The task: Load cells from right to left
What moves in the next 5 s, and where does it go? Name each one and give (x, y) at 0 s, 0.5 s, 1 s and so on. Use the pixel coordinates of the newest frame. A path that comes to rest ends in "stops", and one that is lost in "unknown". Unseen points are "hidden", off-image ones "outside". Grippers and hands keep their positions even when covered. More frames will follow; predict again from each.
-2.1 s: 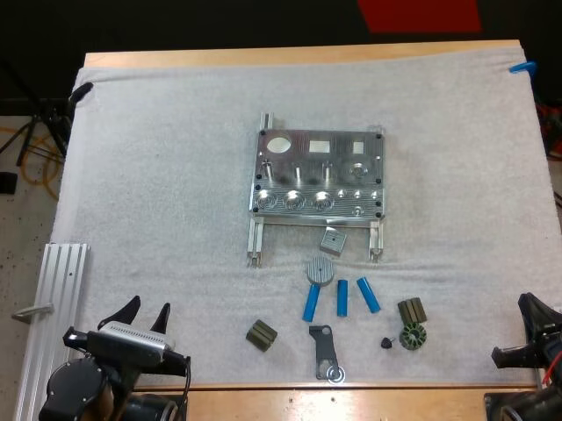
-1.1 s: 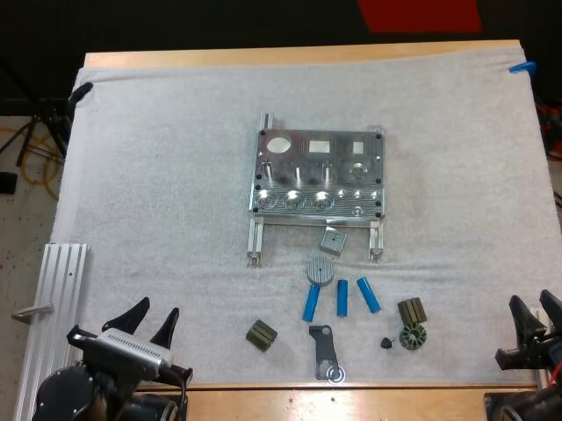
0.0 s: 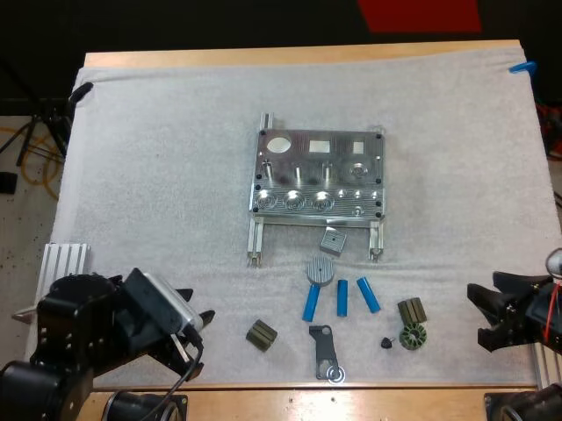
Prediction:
robot's left gripper: (193, 307) (220, 314) (266, 293) (282, 290) (299, 274) (291, 288) (297, 297) (315, 314) (317, 304) stops
robot's right gripper: (490, 289) (473, 286) stops

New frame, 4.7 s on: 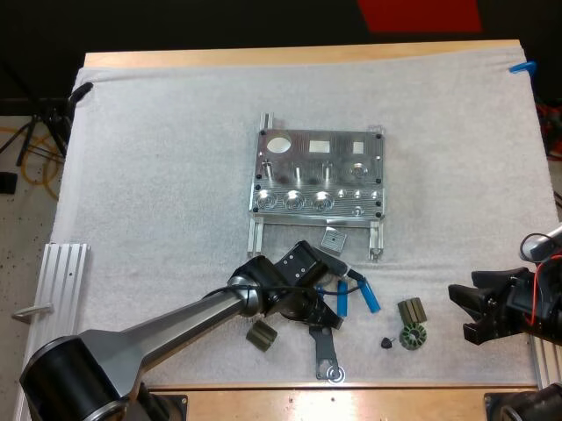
blue cylindrical battery cell: (315, 302) (316, 296) (313, 310) (318, 329) (324, 337) (331, 336) (336, 334) (338, 331) (338, 327) (341, 323) (344, 320)
robot's left gripper: (316, 306) (316, 298) (303, 312) (307, 329) (313, 336) (323, 335) (327, 333) (329, 332) (330, 325) stops
robot's right gripper: (471, 288) (470, 288) (452, 296) (415, 311) (372, 319) (362, 311) (358, 318) stops

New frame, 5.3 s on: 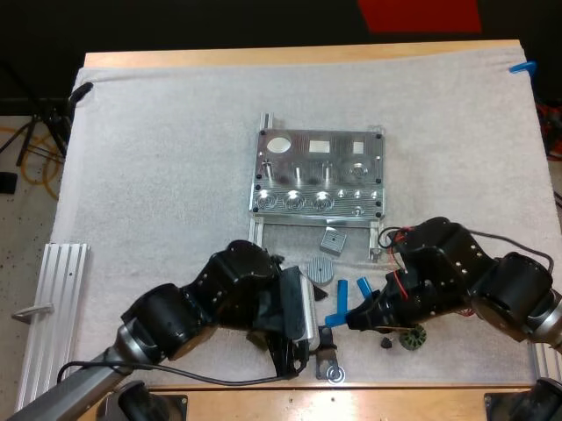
blue cylindrical battery cell: (345, 318) (369, 296) (392, 275) (402, 265) (394, 244) hidden hidden hidden hidden hidden hidden
robot's left gripper: (324, 320) (285, 285) (245, 262) (229, 263) (229, 263) (225, 269) stops
robot's right gripper: (363, 316) (381, 309) (404, 278) (415, 273) (407, 250) (393, 214) (380, 203) (383, 190) stops

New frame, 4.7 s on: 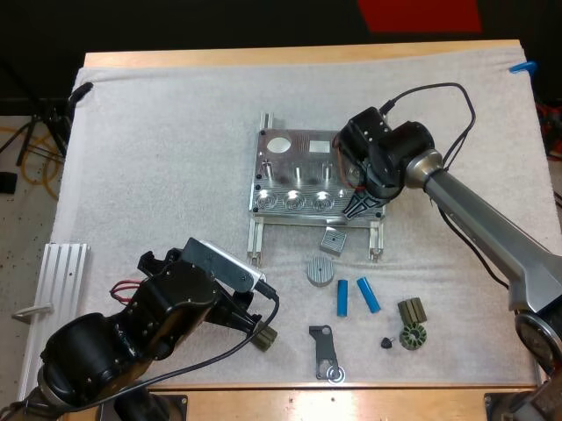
robot's right gripper: (381, 188) (385, 192) (385, 197) (384, 195) (380, 186) (379, 184) (380, 183) (389, 180) (390, 161) (392, 156) (388, 165)

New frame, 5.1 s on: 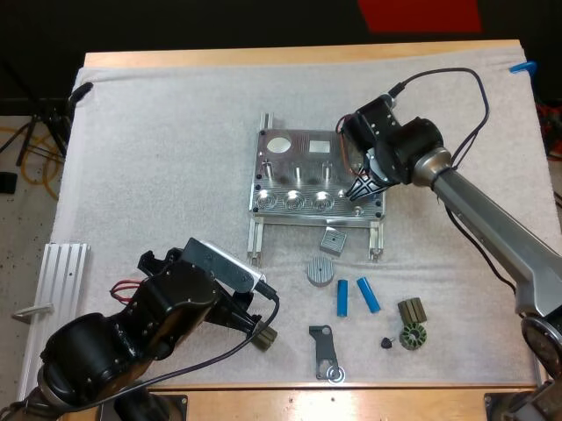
robot's left gripper: (225, 269) (225, 269) (225, 269) (225, 269) (226, 270) (230, 274) (254, 271) (294, 271) (339, 290) (344, 305) (344, 316)
robot's right gripper: (388, 167) (391, 170) (404, 166) (406, 175) (421, 185) (457, 229) (480, 270) (491, 277) (499, 272) stops

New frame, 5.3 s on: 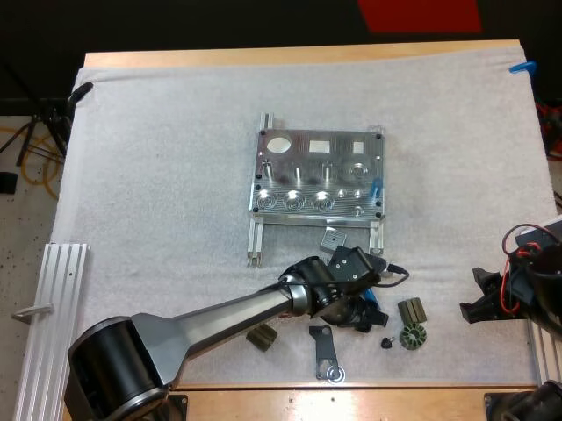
blue cylindrical battery cell: hidden hidden hidden hidden hidden (331, 310) (334, 329) (334, 336) stops
robot's left gripper: (355, 313) (355, 312) (349, 307) (330, 288) (320, 290) (313, 317) (317, 335) (309, 346) (314, 343) (322, 337) (325, 335)
robot's right gripper: (500, 271) (500, 271) (499, 272) (479, 284) (459, 290) (420, 312) (397, 312) (368, 329) (356, 330) stops

